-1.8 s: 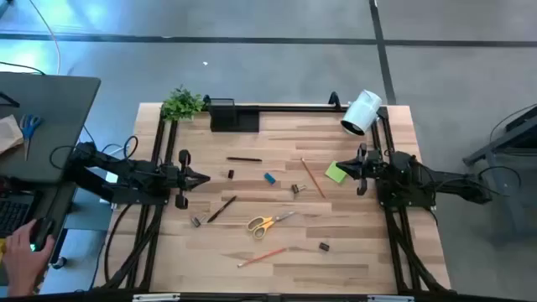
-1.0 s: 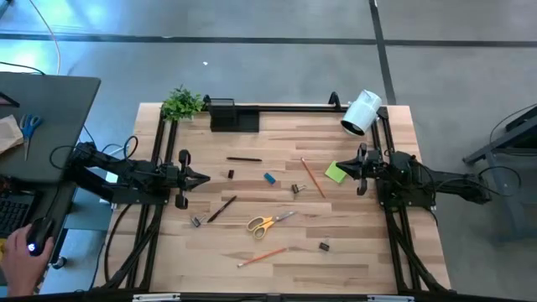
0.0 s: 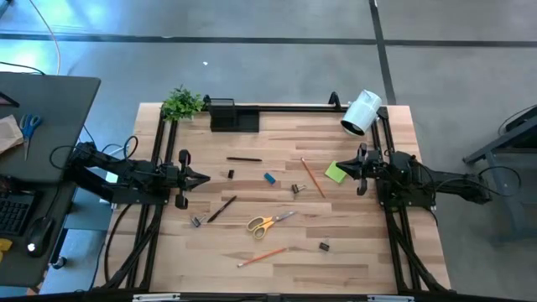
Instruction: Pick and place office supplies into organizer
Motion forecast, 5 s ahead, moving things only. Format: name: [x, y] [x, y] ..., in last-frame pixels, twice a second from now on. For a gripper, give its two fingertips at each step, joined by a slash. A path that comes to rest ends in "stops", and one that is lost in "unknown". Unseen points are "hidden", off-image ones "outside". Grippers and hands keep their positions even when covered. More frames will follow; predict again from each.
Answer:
orange pencil: [313, 178] [313, 178] [313, 178] [313, 178] [313, 178] [313, 178] [313, 178] [313, 177] [314, 176] [317, 174] [321, 169]
robot's left gripper: [210, 179]/[210, 180] [210, 179]/[210, 179] [209, 177]/[209, 178] [209, 170]/[209, 171] [209, 168]/[209, 169] [216, 170]/[216, 171] [225, 178]/[226, 179] [230, 181]/[230, 182] [230, 181]/[230, 182] [230, 183]/[230, 184] [249, 181]/[249, 184]
robot's right gripper: [336, 164]/[336, 164] [336, 164]/[336, 164] [337, 158]/[337, 158] [333, 158]/[335, 154] [323, 164]/[326, 159] [312, 181]/[318, 174] [314, 185]/[320, 180] [316, 184]/[321, 181] [319, 182]/[319, 182] [322, 181]/[322, 180] [329, 176]/[329, 175]

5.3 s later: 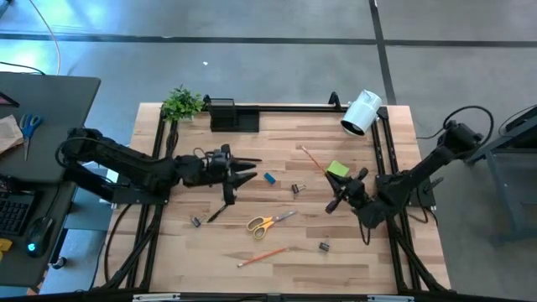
orange pencil: [319, 165] [300, 164] [289, 173] [278, 176] [279, 175] [276, 177] [272, 180] [271, 180] [270, 180] hidden hidden
robot's left gripper: [257, 167]/[257, 174] [259, 175]/[258, 183] [268, 173]/[268, 181] [269, 172]/[268, 180] [270, 179]/[270, 180] [270, 175]/[269, 183] [269, 170]/[270, 180] [270, 176]/[270, 177] [274, 179]/[274, 179] [281, 187]/[281, 187] [267, 161]/[267, 161]
robot's right gripper: [325, 172]/[325, 172] [312, 172]/[312, 172] [300, 180]/[300, 179] [288, 185]/[288, 184] [287, 183]/[287, 182] [288, 188]/[289, 188] [284, 187]/[284, 186] [283, 186]/[283, 185] [276, 188]/[276, 188] [276, 190]/[277, 184] [282, 189]/[285, 181]

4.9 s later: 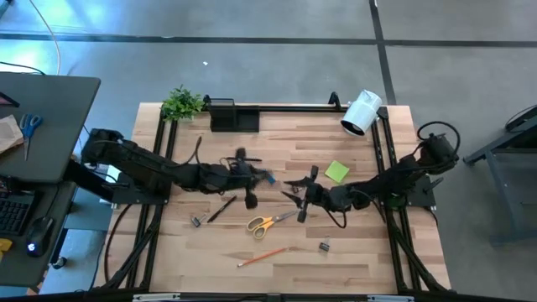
robot's left gripper: [271, 170]/[271, 170] [250, 111]/[250, 111] [226, 80]/[226, 80] [229, 88]/[232, 90] [229, 100]/[236, 106] [238, 151]/[240, 157] [240, 212]/[239, 217] [226, 211]/[227, 217] [222, 206]/[224, 214] [231, 212]/[232, 219] [228, 206]/[229, 212]
robot's right gripper: [281, 190]/[284, 182] [283, 190]/[286, 182] [283, 187]/[286, 180] [284, 191]/[287, 183] [285, 194]/[288, 186] [287, 205]/[288, 196] [290, 218]/[291, 210] [287, 219]/[288, 211] [287, 220]/[287, 212] [281, 222]/[282, 214] [276, 203]/[279, 196]

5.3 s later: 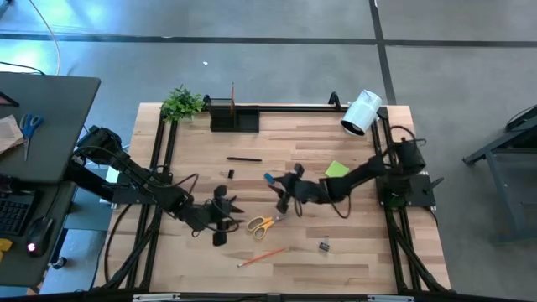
blue eraser: [269, 178] [269, 178] [269, 178] [269, 178] [266, 174] [259, 159] [241, 134] [227, 121] [225, 120] [227, 122] [227, 126]
robot's left gripper: [244, 213]/[244, 221] [246, 217]/[246, 225] [244, 220]/[242, 228] [244, 222]/[242, 230] [244, 222]/[242, 230] [239, 217]/[237, 225] [215, 180]/[214, 189] [220, 187]/[219, 195] [221, 190]/[219, 198] [223, 193]/[221, 200] [223, 200]/[221, 208]
robot's right gripper: [269, 186]/[272, 180] [265, 183]/[269, 177] [266, 180]/[270, 175] [267, 179]/[270, 175] [264, 178]/[266, 175] [258, 159]/[259, 156] [238, 135]/[240, 132] [223, 125]/[224, 122] [223, 118]/[224, 114] [228, 120]/[232, 110] [251, 150]/[253, 141]

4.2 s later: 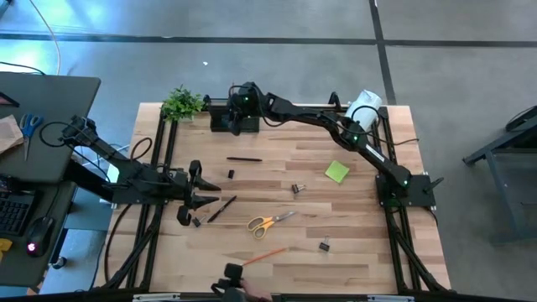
robot's left gripper: [221, 191]/[220, 199] [224, 194]/[223, 202] [220, 203]/[218, 211] [223, 190]/[223, 198] [227, 175]/[229, 185] [228, 162]/[230, 176] [230, 165]/[228, 179] [231, 167]/[230, 178] [232, 168]/[231, 177] [229, 164]/[228, 170] [232, 127]/[232, 132]
robot's right gripper: [223, 117]/[225, 111] [236, 127]/[240, 116] [258, 156]/[260, 148] [289, 185]/[290, 176] [294, 204]/[293, 194] [298, 217]/[297, 208] [301, 223]/[299, 215] stops

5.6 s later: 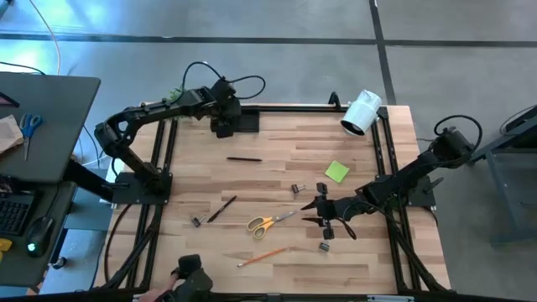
robot's left gripper: [231, 112]/[232, 119] [227, 112]/[228, 122] [209, 152]/[211, 160] [200, 196]/[201, 204] [193, 214]/[197, 224] [191, 213]/[200, 228] [192, 213]/[200, 225] [190, 216]/[197, 227] [191, 216]/[196, 224] [196, 217]/[199, 224] [217, 173]/[218, 180]
robot's right gripper: [302, 219]/[301, 210] [304, 220]/[303, 212] [306, 223]/[305, 215] [310, 228]/[309, 220] [309, 226]/[309, 218] [308, 222]/[308, 213] stops

